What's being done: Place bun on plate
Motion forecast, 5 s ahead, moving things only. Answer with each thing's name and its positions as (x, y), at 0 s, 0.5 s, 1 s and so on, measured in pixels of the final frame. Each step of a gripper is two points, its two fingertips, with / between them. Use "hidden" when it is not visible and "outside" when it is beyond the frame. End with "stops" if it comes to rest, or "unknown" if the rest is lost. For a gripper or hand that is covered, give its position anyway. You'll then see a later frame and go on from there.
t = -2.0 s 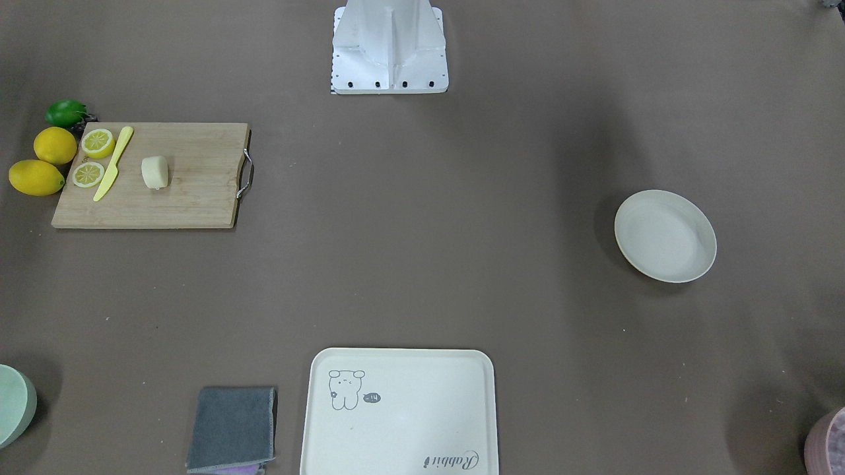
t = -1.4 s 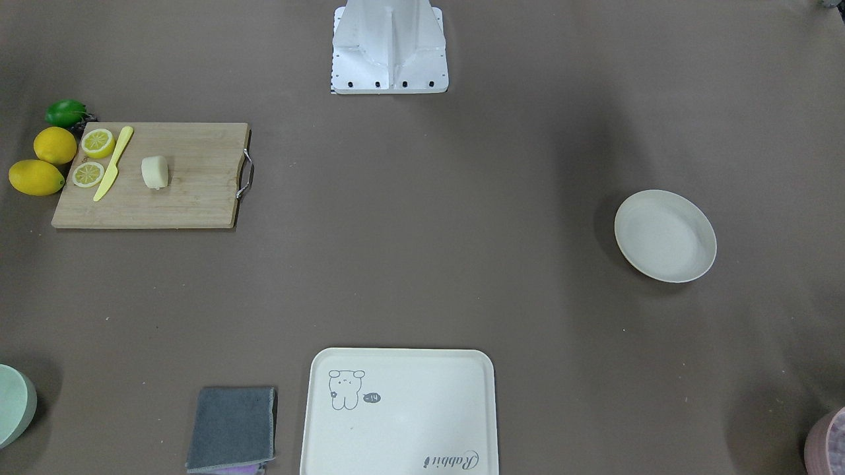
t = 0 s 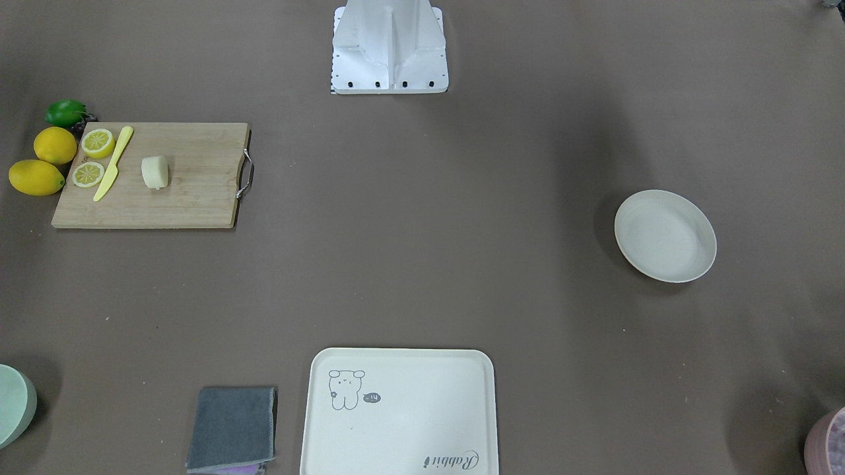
robot's left gripper: outside outside outside outside outside outside (842, 221)/(789, 210) (779, 239)/(734, 230) (757, 249)/(714, 241) (733, 250)/(694, 241) (711, 249)/(704, 247)

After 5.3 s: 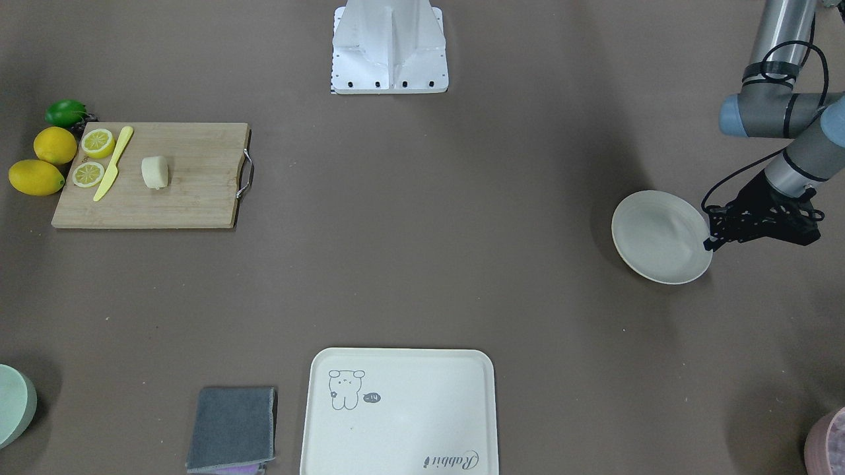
round white plate: (661, 237) (632, 253) (603, 268) (566, 271) (478, 260) (438, 252) (433, 249) (434, 248) (433, 245) (417, 225) (400, 205)
robot's left gripper: (710, 249)/(708, 249) (732, 257)/(730, 257) (686, 270)/(684, 270) (584, 272)/(582, 272) (525, 253)/(523, 253) (492, 238)/(490, 238) (491, 237)/(489, 237) (492, 236)/(490, 236) (492, 234)/(490, 234) (476, 221)/(474, 221) (449, 198)/(447, 198)
robot's right gripper: outside outside outside (87, 217)/(27, 226) (159, 198)/(106, 206) (164, 177)/(116, 187) (176, 169)/(130, 177) (168, 172)/(130, 178) (161, 174)/(146, 177) (154, 172)/(150, 173) (158, 175)/(154, 175)

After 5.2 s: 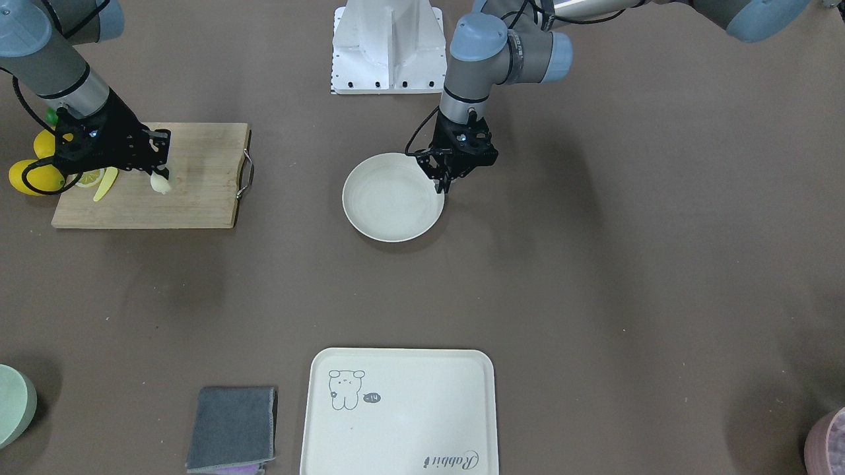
small pale bun: (158, 178) (238, 169) (309, 166) (365, 175) (389, 185) (400, 195) (411, 201) stops
robot's left gripper: (446, 192)/(441, 193) (485, 211)/(450, 212) (572, 241)/(526, 238) (675, 262)/(625, 260) (701, 267)/(650, 265) (710, 271)/(659, 270) (711, 274)/(661, 274) (708, 274)/(658, 274) (702, 275)/(651, 274) (708, 282)/(657, 279) (773, 287)/(720, 288)
robot's right gripper: (164, 178)/(160, 179) (218, 179)/(214, 179) (317, 158)/(313, 158) (371, 168)/(367, 169) (396, 197)/(393, 197) (402, 204)/(392, 205) (415, 197)/(377, 200) (409, 195)/(365, 198) (387, 187)/(338, 188) (250, 201)/(193, 203) (26, 218)/outside

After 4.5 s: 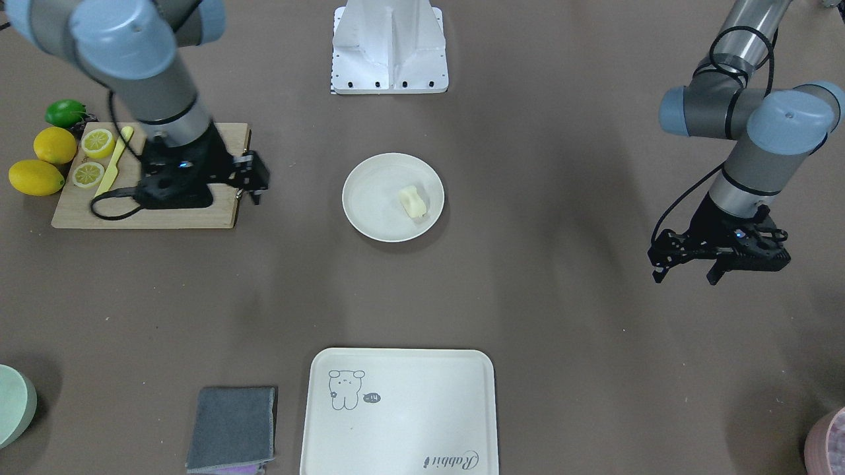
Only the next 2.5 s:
robot's left gripper: (708, 282)/(658, 280) (774, 287)/(722, 288) outside/(834, 262) outside outside outside
robot's right gripper: (245, 202)/(188, 204) (22, 218)/outside outside outside stops

